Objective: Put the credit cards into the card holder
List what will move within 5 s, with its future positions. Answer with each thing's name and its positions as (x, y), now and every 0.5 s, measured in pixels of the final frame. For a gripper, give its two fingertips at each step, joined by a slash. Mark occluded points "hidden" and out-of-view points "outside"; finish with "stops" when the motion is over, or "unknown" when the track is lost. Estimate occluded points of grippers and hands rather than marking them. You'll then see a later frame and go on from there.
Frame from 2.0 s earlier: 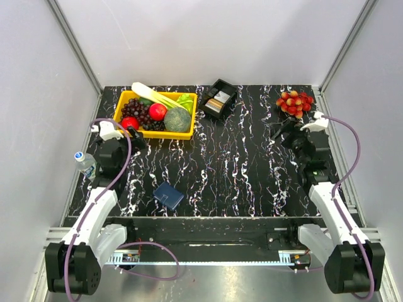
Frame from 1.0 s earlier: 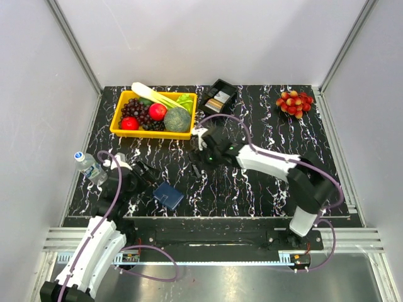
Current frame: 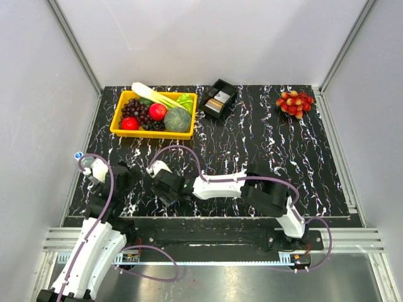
blue card holder wallet: (169, 196) (180, 186) (191, 177) (191, 183) (187, 188) (186, 190) (187, 190) (190, 187) (197, 181) (207, 170) (206, 177)
left gripper: (135, 177)/(137, 169) (154, 180)/(160, 171) (172, 183)/(182, 173) (172, 184)/(181, 174) (173, 187)/(180, 178) (173, 188)/(181, 182) (173, 187)/(180, 182) (176, 186)/(182, 180) (176, 183)/(183, 176) (170, 177)/(176, 169) (160, 175)/(166, 168)
right gripper: (169, 206)/(155, 191) (186, 196)/(172, 182) (203, 186)/(189, 173) (208, 188)/(193, 176) (208, 185)/(196, 180) (206, 190)/(196, 186) (203, 194)/(195, 189) (206, 192)/(200, 187) (211, 187)/(204, 183) (210, 180)/(204, 172) (206, 190)/(197, 184)

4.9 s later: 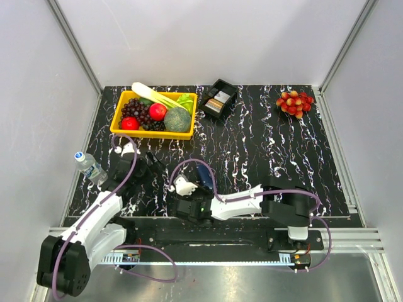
blue card holder wallet: (205, 177) (207, 178) (206, 179) (203, 178) (198, 179) (199, 179) (198, 180) (197, 179) (195, 178) (198, 177) (200, 179)
left gripper: (160, 175)/(166, 167) (160, 176)/(166, 169) (180, 184)/(187, 178) (187, 179)/(195, 174) (190, 174)/(198, 170) (184, 175)/(191, 171) (186, 180)/(193, 178) (186, 182)/(192, 179) (185, 181)/(191, 178) (187, 180)/(194, 176) (190, 179)/(196, 175)
right gripper: (207, 189)/(199, 183) (198, 193)/(188, 186) (222, 180)/(221, 165) (216, 187)/(211, 180) (211, 193)/(201, 190) (215, 187)/(209, 173) (213, 189)/(203, 175) (210, 187)/(199, 174) (206, 181)/(197, 170) (209, 182)/(205, 172) (213, 187)/(206, 174)

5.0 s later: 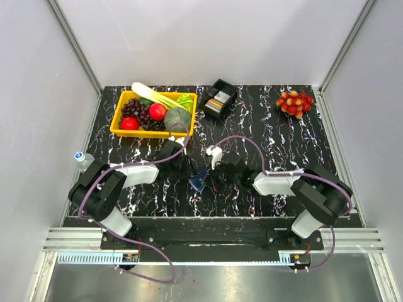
black box of credit cards: (219, 99) (219, 99) (219, 99) (219, 99) (219, 99) (229, 114) (240, 131) (242, 133) (244, 133) (251, 139) (254, 143)
left gripper: (190, 179)/(196, 175) (185, 178)/(192, 175) (180, 177)/(188, 176) (177, 156)/(186, 153) (172, 156)/(180, 155) (173, 156)/(182, 154) (175, 155)/(184, 153) (194, 152)/(203, 150) (212, 151)/(221, 148) (223, 147)/(233, 145) (228, 149)/(237, 148)
right gripper: (213, 187)/(207, 174) (223, 174)/(216, 166) (232, 161)/(225, 159) (229, 106)/(224, 97) (230, 111)/(226, 103) (237, 130)/(233, 123) (245, 153)/(240, 146) (252, 143)/(245, 135) (259, 136)/(253, 128) (262, 147)/(257, 140) (262, 138)/(256, 132)

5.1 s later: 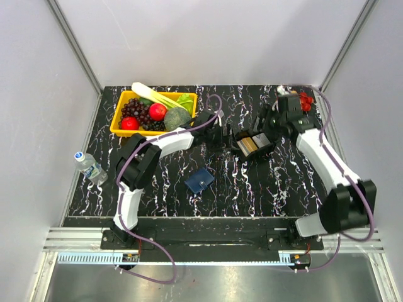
right gripper: (262, 133)/(255, 128) (253, 136)/(245, 134) (252, 138)/(243, 135) (252, 139)/(243, 136) (252, 139)/(243, 137) (253, 139)/(244, 138) (252, 140)/(243, 138) (250, 142)/(241, 140) (253, 143)/(244, 140) (258, 142)/(249, 140) (257, 142)/(249, 139)

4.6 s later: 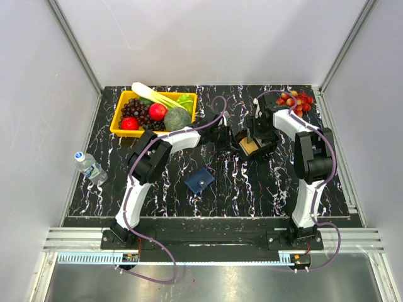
right gripper: (258, 143)/(249, 140) (257, 141)/(249, 138) (257, 140)/(250, 137) (255, 140)/(247, 139) (253, 140)/(245, 141) (253, 139)/(245, 139) (252, 138)/(245, 138) (252, 140)/(243, 139) (248, 138)/(239, 137) (247, 142)/(238, 140) (246, 145)/(237, 143)

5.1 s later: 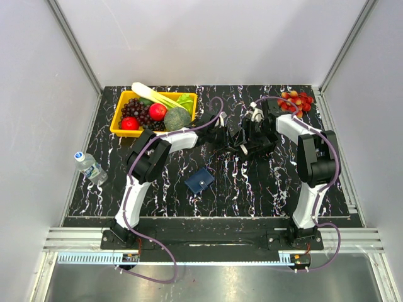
right gripper: (246, 145)/(237, 143) (246, 145)/(237, 143) (246, 145)/(237, 143) (245, 145)/(239, 142) (245, 144)/(241, 141) (244, 144)/(240, 141) (243, 143)/(240, 141) (243, 142)/(239, 140) (244, 141)/(241, 139) (250, 138)/(246, 136) (255, 136)/(250, 133)

